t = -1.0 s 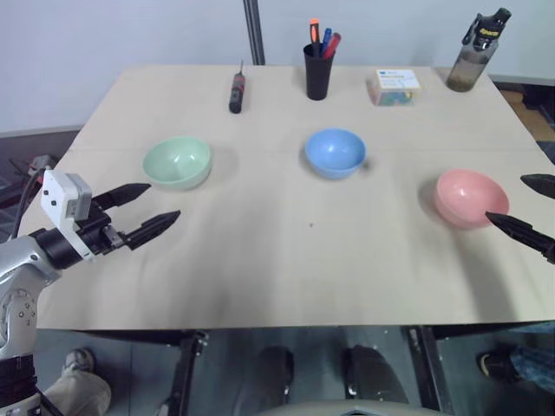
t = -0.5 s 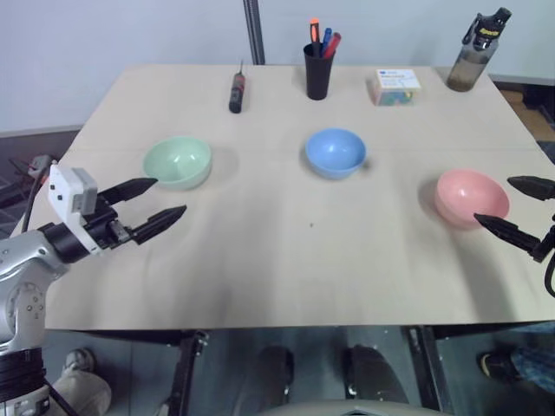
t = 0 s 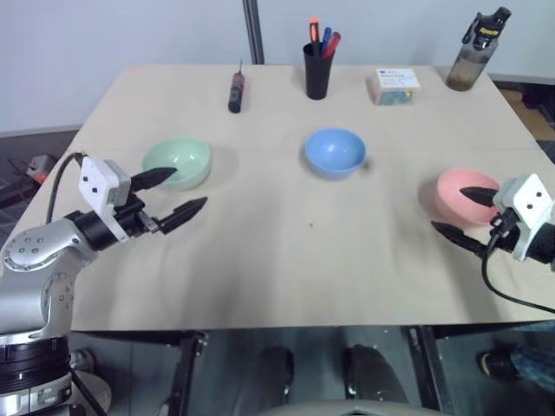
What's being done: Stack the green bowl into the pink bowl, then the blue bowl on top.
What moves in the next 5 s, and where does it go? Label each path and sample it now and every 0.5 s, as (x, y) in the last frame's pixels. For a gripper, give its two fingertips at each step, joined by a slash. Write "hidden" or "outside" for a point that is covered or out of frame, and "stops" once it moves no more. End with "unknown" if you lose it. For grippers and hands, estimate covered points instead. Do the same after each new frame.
pink bowl: (471, 198) (473, 198) (412, 188) (369, 196) (334, 203) (334, 203) (334, 203) (334, 203) (326, 201) (326, 201) (321, 201)
green bowl: (177, 163) (177, 163) (177, 163) (177, 163) (177, 163) (182, 160) (218, 154) (343, 204) (329, 196) (330, 200) (323, 198)
left gripper: (177, 169)/(207, 198) (242, 195)/(246, 248) (245, 191)/(251, 241) (213, 177)/(233, 217) (173, 165)/(205, 191) (186, 164)/(206, 189) (217, 168)/(228, 191) (335, 198)/(331, 216) (310, 146)/(317, 195) (245, 176)/(268, 215) (216, 188)/(241, 224)
right gripper: (460, 190)/(431, 222) (444, 198)/(430, 208) (393, 203)/(384, 209) (356, 191)/(341, 215) (327, 166)/(306, 210) (338, 159)/(317, 203) (369, 164)/(345, 205) (425, 194)/(394, 232) (417, 163)/(391, 203) (378, 131)/(365, 171) (342, 147)/(349, 170)

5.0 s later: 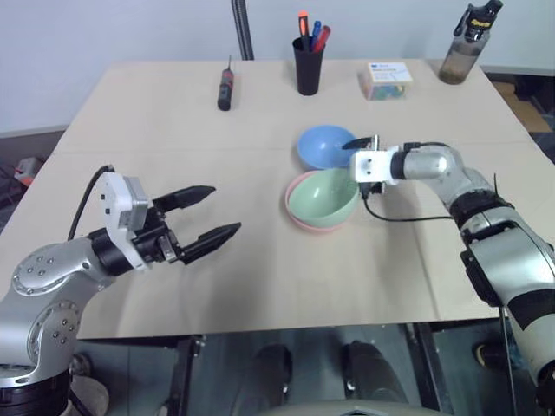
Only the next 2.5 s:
pink bowl: (321, 201) (316, 201) stops
green bowl: (323, 198) (317, 198) (313, 198) (313, 198) (310, 188) (317, 192)
blue bowl: (328, 150) (344, 139) (323, 172) (313, 194) (306, 181) (315, 186)
left gripper: (216, 188)/(241, 224) (216, 191)/(243, 225) (222, 186)/(248, 220) (220, 187)/(245, 222) (203, 199)/(227, 233) (201, 200)/(224, 235)
right gripper: (342, 147)/(349, 170) (343, 166)/(348, 173) (333, 178)/(337, 199) (350, 178)/(350, 219) (428, 177)/(408, 220) (441, 179)/(418, 221)

